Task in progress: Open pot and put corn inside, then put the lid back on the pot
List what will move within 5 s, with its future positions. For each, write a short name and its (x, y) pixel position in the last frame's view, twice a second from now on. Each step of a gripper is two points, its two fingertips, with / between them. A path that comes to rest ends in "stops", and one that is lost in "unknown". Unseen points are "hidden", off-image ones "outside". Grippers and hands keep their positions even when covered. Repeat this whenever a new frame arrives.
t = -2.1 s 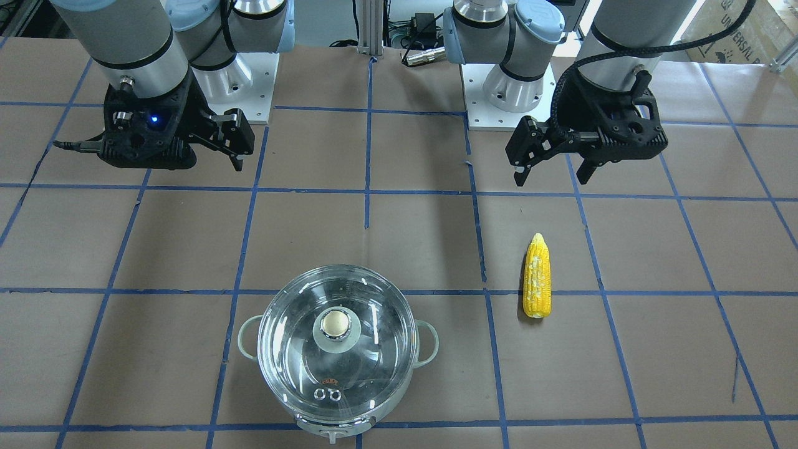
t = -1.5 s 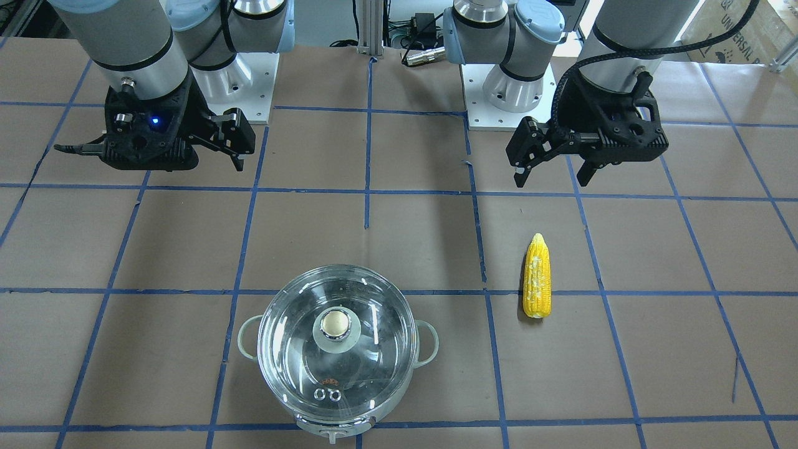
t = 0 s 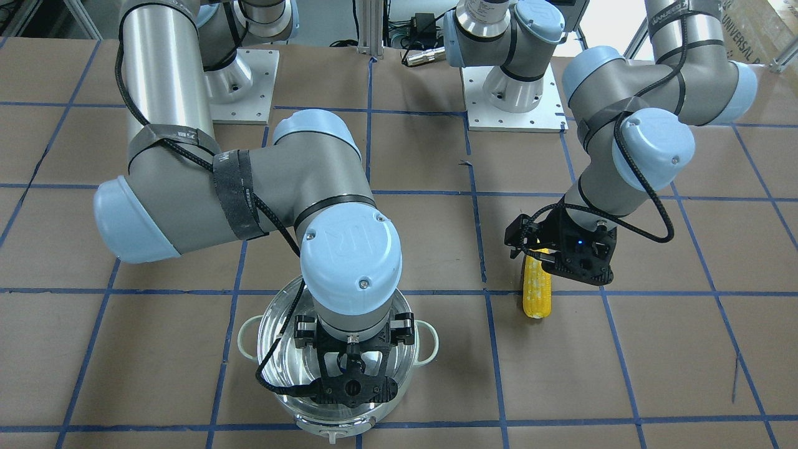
glass pot lid: (337, 340) (337, 340) (337, 340) (337, 340) (336, 341) (334, 341) (305, 335) (211, 324) (133, 315) (96, 310) (89, 307)
yellow corn cob: (537, 277) (537, 277) (537, 277) (537, 277) (537, 277) (537, 278) (528, 280) (477, 281) (416, 300) (351, 346) (348, 349)
robot's left gripper: (563, 266)/(514, 254) (561, 269)/(516, 259) (571, 281)/(526, 273) (566, 287)/(522, 281) (560, 287)/(518, 281) (550, 288)/(524, 285) (548, 288)/(536, 288) (541, 282)/(527, 282) (416, 307)/(400, 308) (356, 326)/(340, 328) (349, 336)/(333, 338)
robot's right gripper: (384, 343)/(324, 344) (372, 338)/(314, 340) (358, 333)/(301, 334) (357, 330)/(311, 330) (356, 328)/(312, 328) (349, 330)/(317, 330) (335, 318)/(301, 319) (223, 315)/(186, 314) (130, 306)/(92, 306) (94, 304)/(57, 304) (88, 300)/(52, 301)

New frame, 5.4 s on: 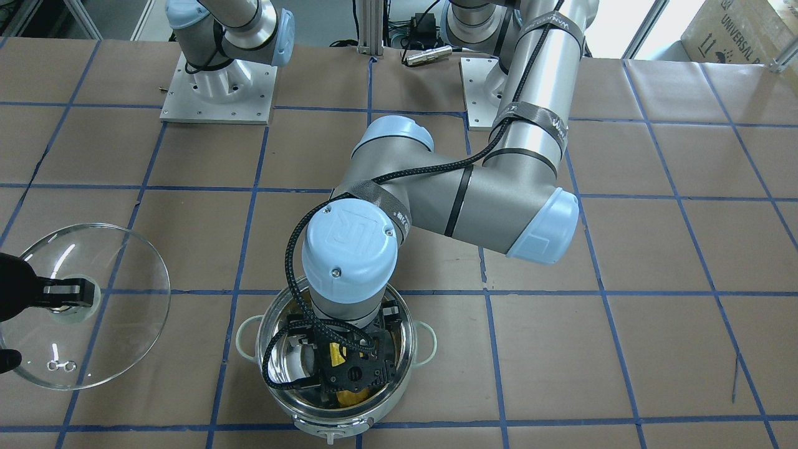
glass pot lid: (85, 306) (85, 306) (86, 305) (109, 305) (202, 322) (267, 334) (295, 338) (323, 341) (333, 340) stops
robot's left gripper: (369, 334)/(322, 341) (402, 329)/(340, 332) (502, 264)/(437, 261) (537, 200)/(478, 198) (539, 191)/(481, 189) (536, 184)/(480, 182) (544, 184)/(486, 183) (556, 190)/(499, 192) (562, 195)/(505, 199) stops
robot's right gripper: (87, 299)/(51, 300) (87, 299)/(51, 300) (88, 297)/(52, 298) (99, 295)/(61, 296) (218, 308)/(180, 310) (309, 327)/(274, 327) (336, 328)/(303, 328) (340, 327)/(307, 326) (349, 324)/(317, 323) stops

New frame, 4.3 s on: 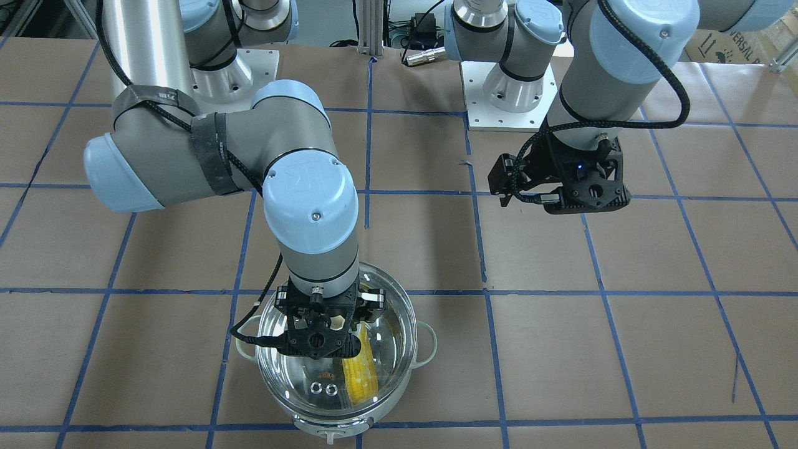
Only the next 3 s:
robot's right gripper: (351, 325)/(319, 323) (348, 327)/(316, 326) (350, 329)/(318, 328) (350, 330)/(318, 328) (353, 329)/(312, 327) (324, 304)/(262, 302) (254, 222)/(190, 224)

